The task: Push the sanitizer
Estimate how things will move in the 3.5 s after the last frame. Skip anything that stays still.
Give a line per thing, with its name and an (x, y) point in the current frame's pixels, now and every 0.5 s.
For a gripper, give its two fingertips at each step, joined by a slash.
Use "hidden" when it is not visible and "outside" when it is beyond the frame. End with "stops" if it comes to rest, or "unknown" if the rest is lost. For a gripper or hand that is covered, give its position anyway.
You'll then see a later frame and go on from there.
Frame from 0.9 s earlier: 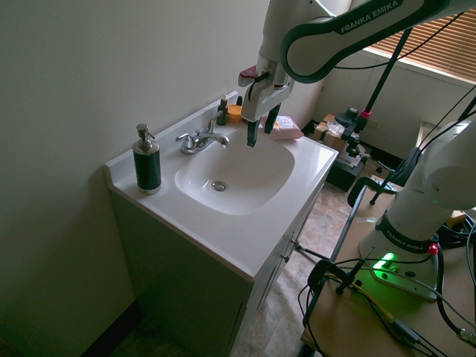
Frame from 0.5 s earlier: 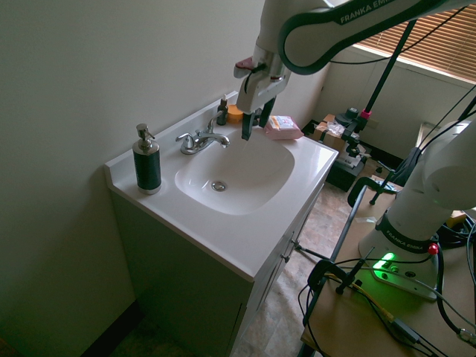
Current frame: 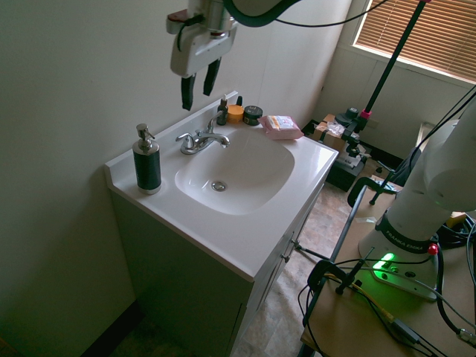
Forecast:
robot gripper: (187, 110)/(207, 95) (155, 115)/(172, 102) (144, 119)/(153, 113) (140, 124)/(144, 122) (142, 128)/(145, 126) (147, 130)/(150, 128) (149, 126)/(152, 124) (182, 116)/(185, 115)

